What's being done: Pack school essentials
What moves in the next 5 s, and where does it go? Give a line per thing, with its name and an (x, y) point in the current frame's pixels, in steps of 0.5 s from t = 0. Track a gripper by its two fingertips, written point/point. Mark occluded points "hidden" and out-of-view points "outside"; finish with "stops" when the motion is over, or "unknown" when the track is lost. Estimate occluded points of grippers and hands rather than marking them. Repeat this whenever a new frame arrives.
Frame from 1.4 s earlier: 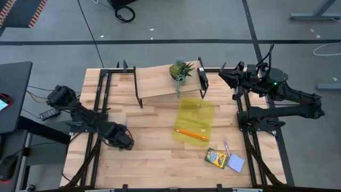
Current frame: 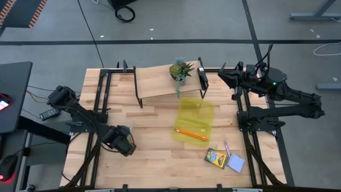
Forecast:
green-handled scissors: (123, 138) hidden hidden hidden (187, 123) (188, 126) (190, 127) stops
robot's left gripper: (123, 145)/(125, 147) (138, 143)/(139, 145) (158, 144)/(160, 145) (173, 133)/(174, 135) (184, 124)/(184, 127) (183, 124)/(182, 127) (183, 123)/(181, 126) (181, 125)/(179, 128) (181, 123)/(180, 129) (174, 128)/(172, 133) (166, 134)/(165, 138)
robot's right gripper: (218, 74)/(218, 73) (218, 75)/(218, 74) (225, 74)/(225, 73) (226, 75)/(226, 74) (226, 76)/(226, 75) (226, 76)/(226, 75) (226, 76)/(226, 75) (226, 76)/(226, 75) (226, 79)/(226, 79) (223, 88)/(223, 88) (223, 88)/(223, 88)

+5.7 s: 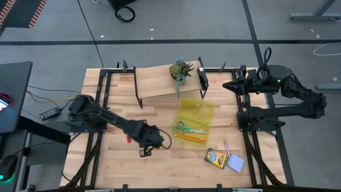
robot's left gripper: (146, 139)/(146, 142) (135, 141)/(136, 144) (123, 138)/(125, 140) (120, 137)/(124, 138) (124, 139)/(130, 139) (125, 138)/(131, 137) (127, 140)/(132, 139) (128, 140)/(130, 140) (128, 141)/(129, 141) (142, 140)/(144, 140) (163, 131)/(164, 131)
robot's right gripper: (222, 86)/(222, 85) (218, 83)/(218, 82) (210, 82)/(210, 81) (211, 78)/(211, 77) (211, 77)/(211, 76) (211, 78)/(211, 77) (211, 78)/(211, 77) (211, 79)/(211, 78) (211, 79)/(211, 78) (211, 79)/(211, 78) (211, 82)/(211, 81)

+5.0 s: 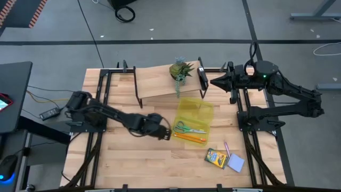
robot's left gripper: (163, 131)/(164, 131) (182, 129)/(184, 130) (181, 130)/(183, 131) (177, 131)/(179, 132) (175, 130)/(181, 133) (175, 127)/(178, 131) (175, 124)/(178, 128) (182, 118)/(183, 122) (174, 106)/(174, 109) (160, 97)/(160, 99) (145, 89)/(145, 91)
robot's right gripper: (211, 82)/(211, 81) (211, 82)/(211, 81) (211, 82)/(211, 81) (211, 82)/(211, 82) (211, 85)/(211, 84) (212, 97)/(211, 93) (213, 103)/(211, 98) (214, 100)/(212, 95) (224, 77)/(222, 72) (225, 68)/(223, 62) (204, 77)/(204, 73)

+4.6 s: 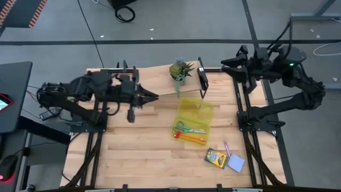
robot's left gripper: (158, 95)/(158, 98) (143, 88)/(143, 91) (139, 87)/(139, 90) (139, 88)/(138, 91) (138, 90)/(138, 93) (135, 89)/(135, 92) (134, 90)/(134, 92) (133, 90)/(133, 92) (125, 92)/(125, 94) (128, 97)/(127, 99) (129, 101)/(128, 102)
robot's right gripper: (222, 68)/(221, 62) (203, 78)/(203, 73) (206, 93)/(207, 90) (211, 106)/(214, 102) (214, 124)/(218, 115) (215, 134)/(221, 123) (221, 144)/(226, 133) (221, 146)/(226, 135) (219, 143)/(225, 132) (217, 145)/(222, 134) (215, 143)/(220, 132)

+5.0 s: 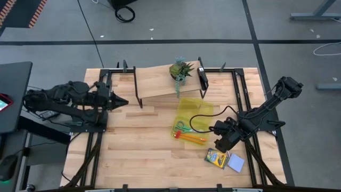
robot's right gripper: (215, 143)/(220, 132) (214, 152)/(218, 141) (214, 156)/(218, 144) (213, 159)/(217, 146) (213, 162)/(217, 149) (212, 161)/(216, 148) (211, 164)/(216, 150) (209, 163)/(214, 150) (209, 164)/(214, 151) (210, 162)/(214, 149) (211, 162)/(215, 149)

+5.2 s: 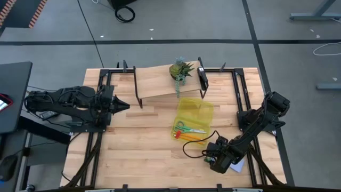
robot's right gripper: (211, 162)/(215, 149) (213, 163)/(216, 150) (216, 162)/(219, 149) (217, 166)/(220, 152) (218, 164)/(221, 150) (218, 163)/(220, 149) (218, 160)/(219, 150) (221, 158)/(221, 154) (219, 147)/(219, 143) (210, 136)/(211, 132) (197, 128)/(198, 125)

